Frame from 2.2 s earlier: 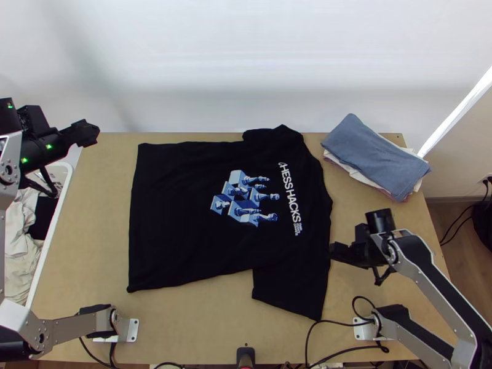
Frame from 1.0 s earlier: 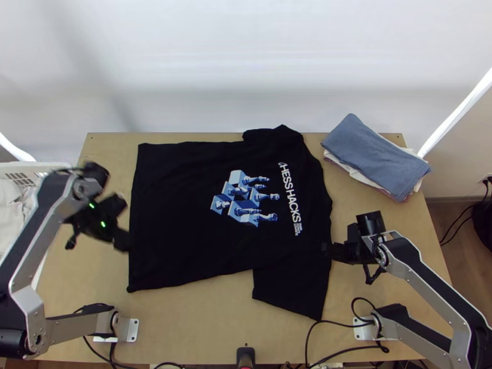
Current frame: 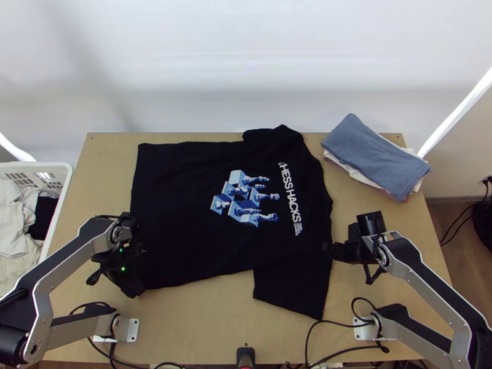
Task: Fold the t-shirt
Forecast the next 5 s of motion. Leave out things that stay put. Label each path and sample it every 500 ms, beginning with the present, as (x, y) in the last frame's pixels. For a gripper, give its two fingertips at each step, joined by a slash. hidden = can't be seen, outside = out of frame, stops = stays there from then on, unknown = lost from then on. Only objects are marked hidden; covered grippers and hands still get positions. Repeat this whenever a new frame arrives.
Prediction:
black printed t-shirt: (237, 214) (238, 213) (234, 189) (219, 145) (214, 93) (232, 88) (227, 190) (224, 269) (233, 268) (234, 244) (232, 220)
robot's left gripper: (130, 291)/(130, 291) (132, 288)/(132, 288) (119, 209)/(124, 209) (65, 123)/(101, 118) (10, 48)/(51, 37) outside outside (78, 196)/(104, 187) (104, 184)/(127, 177) (128, 162)/(132, 161) (131, 141)/(131, 141)
robot's right gripper: (328, 252)/(328, 252) (334, 243)/(334, 243) (343, 202)/(343, 202) (353, 111)/(353, 111) (377, 11)/(377, 11) outside outside (348, 187)/(348, 187) (328, 174)/(328, 174) (316, 146)/(316, 146) (311, 128)/(311, 128)

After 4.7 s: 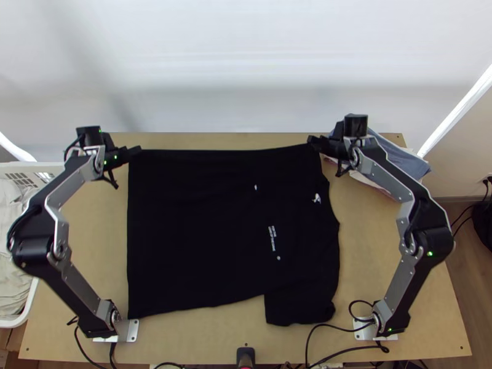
black printed t-shirt: (233, 232) (231, 211) (231, 216) (231, 221) (232, 225) stops
robot's left gripper: (121, 155)/(140, 148) (121, 143)/(143, 134) (131, 163)/(148, 153) (128, 167)/(131, 165) (127, 190)/(149, 181) (134, 196)/(134, 196) (131, 196)/(131, 196) (120, 195)/(120, 195) (123, 201)/(123, 201) (123, 204)/(123, 204) (123, 209)/(123, 209)
robot's right gripper: (314, 140)/(314, 140) (310, 124)/(310, 124) (310, 141)/(310, 141) (310, 154)/(310, 154) (312, 170)/(312, 170) (315, 183)/(315, 183) (318, 184)/(318, 184) (338, 202)/(338, 202) (334, 265)/(334, 265) (328, 266)/(328, 266) (323, 258)/(323, 258)

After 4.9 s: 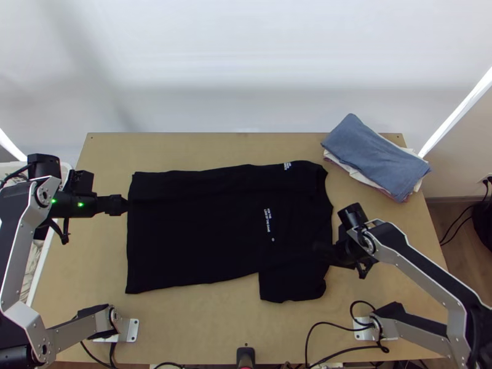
black printed t-shirt: (232, 228) (232, 228) (232, 228) (233, 226) (236, 220) (234, 209) (228, 197) (226, 193) stops
robot's left gripper: (123, 206)/(123, 206) (117, 270)/(117, 270) (129, 286)/(129, 286) (128, 290)/(128, 290) (112, 257)/(134, 267) (109, 223)/(134, 229) (102, 189)/(129, 189) (107, 176)/(133, 175) (118, 180)/(142, 176) (125, 175)/(125, 175) (116, 182)/(116, 182)
robot's right gripper: (324, 260)/(324, 260) (324, 254)/(324, 254) (324, 253)/(324, 253) (329, 250)/(329, 250) (334, 250)/(334, 250) (332, 212)/(332, 212) (322, 180)/(322, 180) (313, 163)/(313, 163) (311, 155)/(311, 155) (312, 150)/(312, 150) (328, 113)/(328, 113)

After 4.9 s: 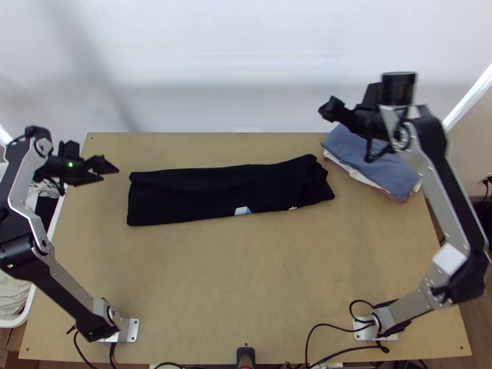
black printed t-shirt: (229, 192) (229, 192) (216, 192) (194, 192) (183, 191) (207, 187) (216, 188) stops
robot's left gripper: (112, 174)/(112, 174) (132, 199)/(132, 199) (151, 193)/(151, 193) (93, 192)/(93, 192) (138, 166)/(138, 166) (206, 164)/(206, 164) (242, 168)/(242, 168) (228, 128)/(228, 128) (169, 100)/(169, 100) (150, 104)/(150, 104) (141, 105)/(141, 105)
robot's right gripper: (330, 112)/(330, 112) (329, 100)/(329, 100) (331, 97)/(331, 97) (333, 96)/(333, 96) (334, 96)/(334, 96) (335, 96)/(335, 96) (332, 100)/(332, 100) (295, 145)/(295, 145) (262, 169)/(262, 169) (257, 181)/(257, 181) (256, 177)/(256, 177)

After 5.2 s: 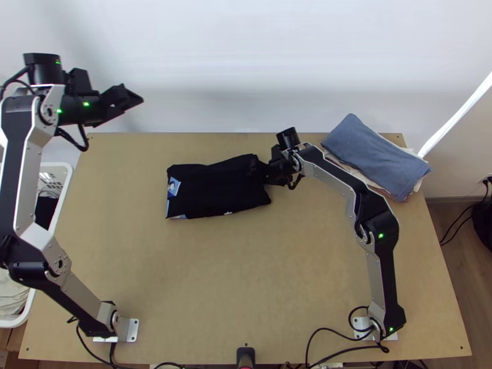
black printed t-shirt: (218, 188) (215, 187) (245, 154) (322, 101) (356, 95) (369, 111) (374, 133) (375, 147) stops
robot's left gripper: (132, 104)/(132, 104) (122, 106)/(122, 106) (115, 105)/(115, 105) (115, 106)/(115, 106) (116, 106)/(116, 106) (120, 105)/(120, 105) (123, 105)/(123, 105) (118, 104)/(118, 104) (110, 102)/(110, 102) (67, 91)/(67, 91) (28, 84)/(28, 84)
robot's right gripper: (252, 177)/(252, 177) (232, 186)/(232, 186) (249, 147)/(249, 147) (329, 83)/(329, 83) (366, 74)/(366, 74) (380, 97)/(380, 97) (404, 130)/(404, 130) (447, 163)/(447, 163) (450, 103)/(450, 103) (411, 148)/(411, 148) (477, 102)/(477, 102)

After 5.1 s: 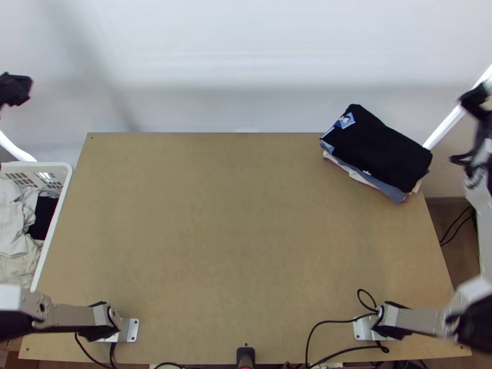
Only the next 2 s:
robot's left gripper: (16, 84)/(16, 84) outside (16, 219)/(16, 219) (71, 228)/(71, 228) (76, 232)/(76, 232)
robot's right gripper: outside outside (437, 190)/(437, 190) (384, 217)/(384, 217) (384, 220)/(384, 220)

